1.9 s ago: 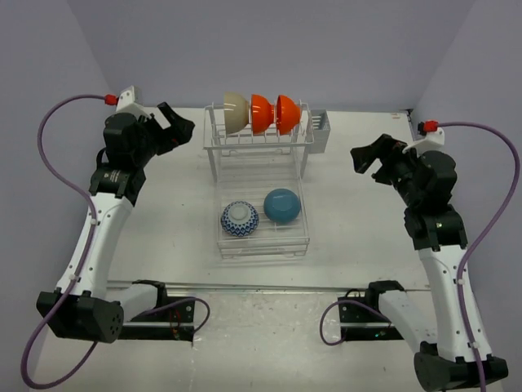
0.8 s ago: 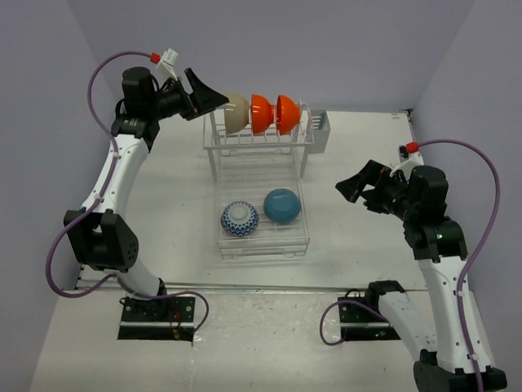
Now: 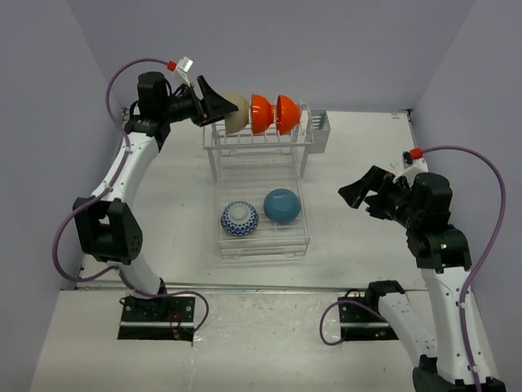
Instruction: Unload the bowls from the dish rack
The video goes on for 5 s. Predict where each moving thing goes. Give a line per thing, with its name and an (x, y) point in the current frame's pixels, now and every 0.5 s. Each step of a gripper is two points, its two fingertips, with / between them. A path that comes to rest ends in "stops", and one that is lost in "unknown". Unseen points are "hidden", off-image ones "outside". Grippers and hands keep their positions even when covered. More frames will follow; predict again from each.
beige bowl: (236, 113) (236, 113) (236, 113) (237, 111) (234, 109) (229, 101) (169, 65) (119, 106) (119, 157) (120, 165) (122, 173)
robot's left gripper: (227, 115)/(237, 108) (233, 115)/(240, 110) (240, 108)/(241, 108) (242, 108)/(243, 108) (238, 106)/(238, 106) (229, 97)/(229, 96) (186, 62)/(186, 62) (135, 99)/(136, 98) (132, 153)/(133, 152) (138, 174)/(138, 174) (132, 174)/(148, 167)

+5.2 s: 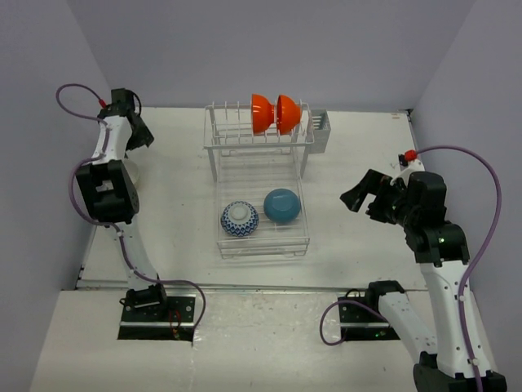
orange bowl: (262, 114) (262, 114) (262, 114) (262, 114) (261, 113) (260, 113) (259, 113) (224, 81) (169, 50) (129, 143) (113, 164)
robot's left gripper: (129, 156)/(147, 146) (204, 55)/(215, 46) (255, 101)/(262, 91) (256, 109)/(265, 99) (261, 112)/(266, 106) (269, 106)/(269, 106) (263, 105)/(263, 105) (252, 89)/(252, 89) (167, 27)/(168, 27) (143, 144)/(144, 144) (125, 162)/(126, 162)

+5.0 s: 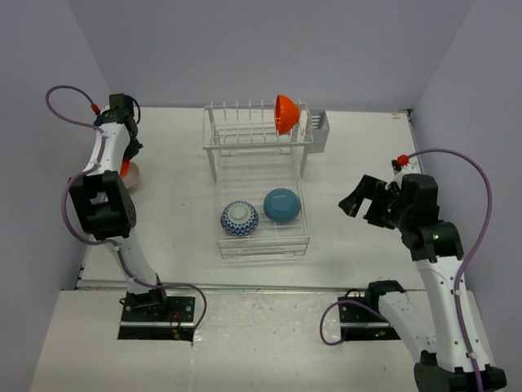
orange bowl: (113, 163) (119, 170) (123, 172) (129, 170) stops
robot's left gripper: (126, 160)/(126, 160) (131, 170)/(131, 170) (133, 171)/(136, 169) (127, 169)/(143, 161) (130, 146)/(146, 136) (228, 91)/(240, 81) (256, 104)/(268, 97) (281, 115)/(292, 108) (283, 111)/(293, 104) (289, 107)/(293, 105) (293, 110)/(294, 110)

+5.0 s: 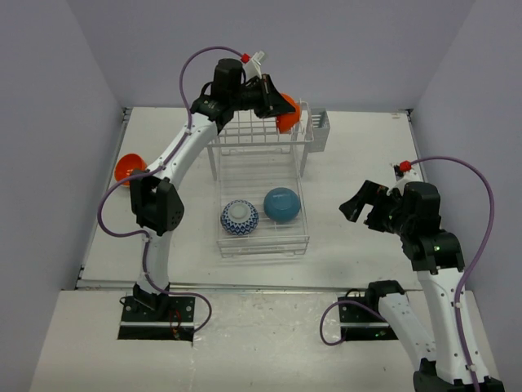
beige bowl: (130, 174) (130, 174) (130, 174) (130, 174) (130, 174) (130, 174) (131, 174) (136, 171) stops
orange bowl: (130, 170) (130, 170) (130, 170) (130, 170) (130, 170) (130, 170) (130, 170) (136, 167) stops
orange bowl: (287, 113) (286, 113) (283, 97) (186, 54) (126, 124) (114, 161) (125, 166) (132, 164) (137, 163) (137, 163) hidden
robot's left gripper: (293, 110)/(294, 110) (290, 110)/(290, 110) (284, 95)/(284, 94) (210, 53)/(211, 52) (133, 109)/(134, 108) (129, 155)/(130, 154) (137, 161)/(138, 161) (136, 164)/(146, 159) (135, 159)/(151, 149) (135, 148)/(151, 136) (161, 174)/(181, 163)
robot's right gripper: (342, 206)/(367, 214) (341, 206)/(367, 214) (341, 206)/(367, 214) (341, 206)/(367, 214) (340, 207)/(366, 215) (339, 207)/(365, 215) (339, 207)/(365, 215) (339, 207)/(364, 215) (339, 206)/(364, 213) (334, 205)/(359, 212) (291, 195)/(316, 195)

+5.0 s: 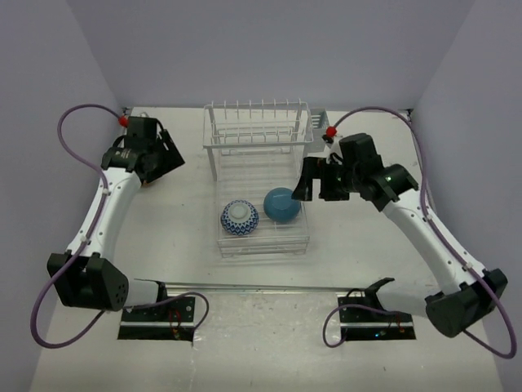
robot's left gripper: (162, 173)/(181, 162) (176, 191)/(194, 181) (184, 191)/(201, 182) (187, 195)/(202, 188) (193, 200)/(208, 195) (203, 211)/(218, 208) (213, 216)/(229, 214) (216, 212)/(232, 209) (219, 211)/(235, 208) stops
robot's right gripper: (294, 196)/(319, 195) (264, 199)/(290, 197) (256, 205)/(281, 200) (240, 213)/(265, 205) (244, 211)/(268, 204) (242, 204)/(268, 198) (246, 202)/(274, 197) (247, 213)/(276, 208) (246, 215)/(272, 215) (247, 206)/(272, 209) (242, 207)/(266, 211)

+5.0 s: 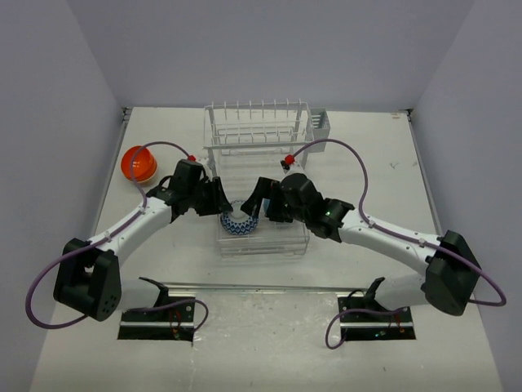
blue and white patterned bowl: (239, 217) (239, 217) (239, 217) (239, 217) (239, 217) (239, 217) (239, 217) (238, 214) (236, 209) (236, 204) (237, 201)
robot's left gripper: (222, 210)/(231, 209) (221, 210)/(231, 209) (221, 210)/(231, 209) (221, 210)/(231, 209) (221, 210)/(231, 209) (221, 210)/(230, 208) (220, 210)/(228, 208) (220, 209)/(227, 207) (219, 202)/(221, 202) (221, 197)/(221, 197) (220, 196)/(220, 196)
robot's right gripper: (242, 207)/(266, 211) (243, 212)/(264, 219) (242, 213)/(261, 220) (244, 213)/(263, 221) (245, 213)/(264, 221) (244, 215)/(262, 222) (242, 215)/(260, 222) (244, 216)/(253, 220) (238, 214)/(243, 216) (234, 213)/(235, 213) (230, 208)/(230, 208)

